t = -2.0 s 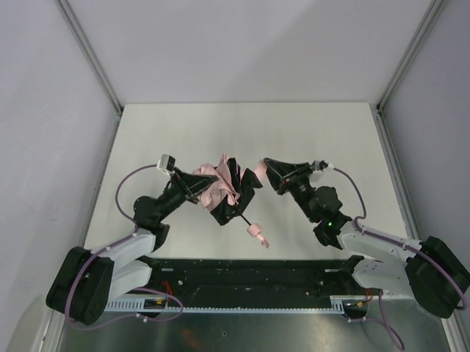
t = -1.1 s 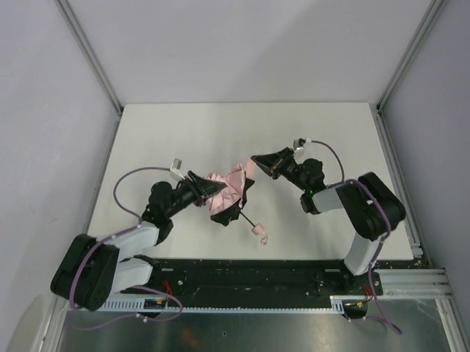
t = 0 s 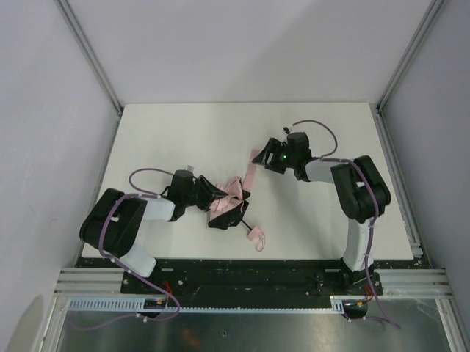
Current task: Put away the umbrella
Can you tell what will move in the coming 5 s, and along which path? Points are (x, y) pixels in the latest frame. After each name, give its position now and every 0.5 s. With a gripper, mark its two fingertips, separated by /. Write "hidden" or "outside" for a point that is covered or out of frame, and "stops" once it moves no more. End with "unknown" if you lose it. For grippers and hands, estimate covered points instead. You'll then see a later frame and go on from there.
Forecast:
pink and black folding umbrella: (231, 207) (231, 207) (230, 206) (230, 203) (228, 202) (226, 201) stops
robot's left gripper: (221, 202)/(226, 196) (221, 202)/(226, 196) (221, 202)/(226, 195) (220, 197)/(225, 191) (215, 197)/(225, 186) (202, 196)/(214, 181) (194, 203)/(203, 190) (198, 207)/(206, 189) (205, 204)/(212, 186) (210, 197)/(215, 186) (211, 193)/(216, 184)
robot's right gripper: (254, 161)/(265, 166) (216, 209)/(231, 193) (217, 215)/(230, 196) (221, 204)/(227, 197) (216, 206)/(223, 199) (210, 206)/(215, 200) (207, 206)/(212, 202) (209, 208)/(212, 206) (212, 207)/(215, 207) (214, 202)/(217, 202) (208, 203)/(217, 198)

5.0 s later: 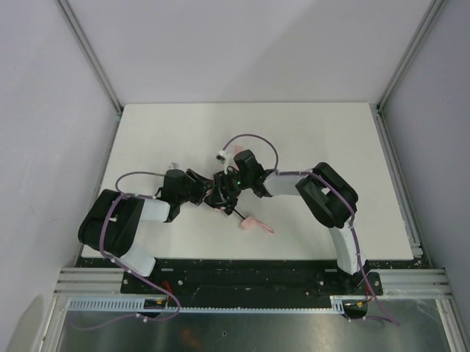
pink and black folding umbrella: (224, 199) (224, 199) (226, 198) (227, 202) (227, 205) (227, 206) (229, 208) (230, 210) (230, 208) (233, 208) (231, 214)
robot's left gripper: (211, 193)/(216, 184) (210, 194)/(215, 186) (207, 195)/(217, 182) (209, 205)/(219, 188) (214, 207)/(220, 189) (217, 204)/(223, 191) (220, 202)/(222, 198) (221, 205)/(224, 200) (217, 207)/(223, 197) (215, 210)/(225, 192) (223, 209)/(231, 195)
robot's right gripper: (209, 203)/(217, 198) (211, 202)/(220, 195) (211, 200)/(217, 196) (214, 207)/(218, 206) (214, 208)/(218, 209) (214, 210)/(218, 208) (214, 211)/(222, 209) (214, 221)/(228, 208) (222, 210)/(226, 205) (223, 211)/(227, 209) (218, 212)/(222, 210)

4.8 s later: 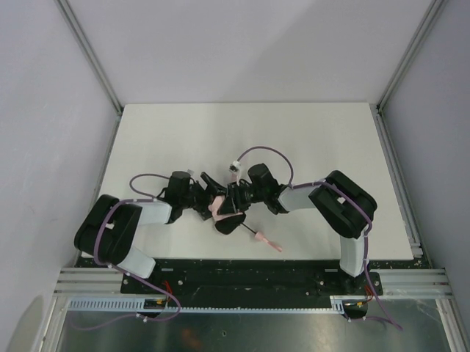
robot's left gripper: (222, 210)/(232, 193) (225, 207)/(229, 199) (226, 212)/(230, 203) (224, 212)/(228, 203) (220, 203)/(230, 187) (222, 195)/(227, 187) (224, 194)/(227, 189) (227, 201)/(230, 194) (223, 195)/(228, 185) (225, 180)/(227, 176) (226, 184)/(227, 180)
robot's right gripper: (218, 212)/(222, 210) (218, 213)/(222, 211) (220, 226)/(231, 215) (221, 222)/(226, 217) (217, 208)/(221, 207) (216, 208)/(217, 209) (215, 209)/(222, 207) (220, 216)/(224, 213) (216, 210)/(220, 208) (215, 205)/(218, 204) (213, 209)/(222, 203)

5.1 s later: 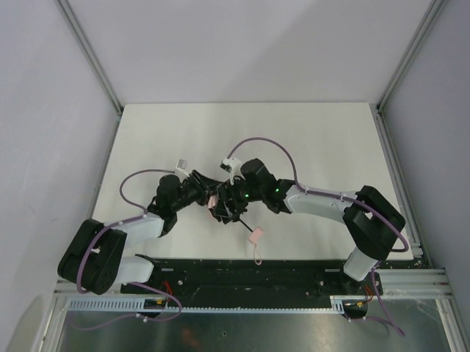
pink and black folding umbrella: (229, 205) (229, 207) (229, 207) (231, 198) (231, 192) (231, 191) (230, 192) (230, 192) (230, 193) stops
robot's left gripper: (226, 189)/(228, 184) (223, 199)/(226, 193) (221, 203)/(224, 196) (222, 192)/(229, 176) (227, 181)/(231, 169) (231, 175)/(232, 172) (230, 177)/(232, 173) (228, 180)/(230, 175) (225, 179)/(230, 168) (227, 167)/(227, 165) (225, 170)/(226, 167)
robot's right gripper: (214, 212)/(225, 203) (217, 215)/(228, 203) (217, 217)/(226, 206) (218, 206)/(225, 200) (217, 197)/(222, 194) (218, 197)/(222, 195) (218, 200)/(227, 193) (219, 200)/(230, 191) (216, 200)/(221, 196) (213, 201)/(215, 198) (211, 203)/(217, 198)

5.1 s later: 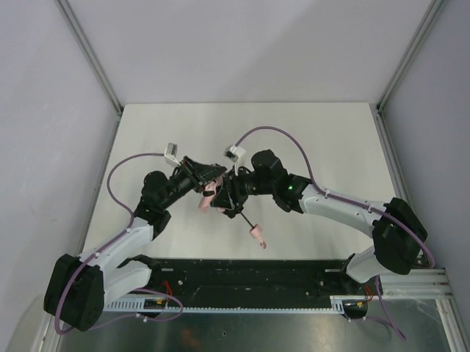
pink and black folding umbrella: (227, 197) (227, 199) (228, 197) (229, 192) (229, 192) (226, 195) (230, 189) (230, 190) (233, 178) (236, 164) (234, 147)
robot's left gripper: (224, 171)/(225, 167) (223, 176)/(225, 172) (221, 178)/(224, 169) (223, 168)/(223, 161) (223, 164)/(223, 162) (222, 168)/(223, 165) (222, 172)/(224, 162) (228, 170)/(228, 165) (229, 161)/(229, 160) (231, 139)/(229, 139) (224, 122)/(223, 123)
robot's right gripper: (211, 204)/(218, 197) (211, 207)/(220, 197) (211, 204)/(218, 198) (213, 199)/(215, 195) (213, 198)/(215, 195) (211, 203)/(219, 196) (215, 199)/(220, 193) (215, 201)/(219, 196) (215, 198)/(223, 188) (228, 175)/(241, 165) (275, 129)/(291, 128)

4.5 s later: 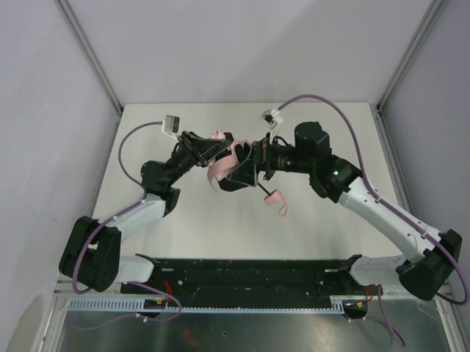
pink and black folding umbrella: (236, 165) (234, 148) (231, 128) (229, 121) (226, 115) (223, 109) (223, 111) (226, 118) (235, 145) (233, 171) (232, 177)
robot's left gripper: (231, 140)/(230, 140) (225, 123)/(223, 124) (216, 101)/(214, 103) (204, 83)/(201, 86) (202, 82)/(200, 84) (203, 83)/(200, 85) (203, 84)/(201, 86) (205, 84)/(201, 84) (220, 127)/(216, 124) (223, 158)/(220, 155) (220, 161)/(220, 158)
robot's right gripper: (228, 176)/(240, 166) (270, 132)/(287, 130) (291, 138)/(297, 155) (227, 153)/(221, 173) (222, 144)/(211, 162) (213, 138)/(204, 154) (210, 143)/(205, 153) (209, 145)/(209, 145) (225, 127)/(225, 127) (232, 154)/(232, 154) (229, 153)/(229, 153)

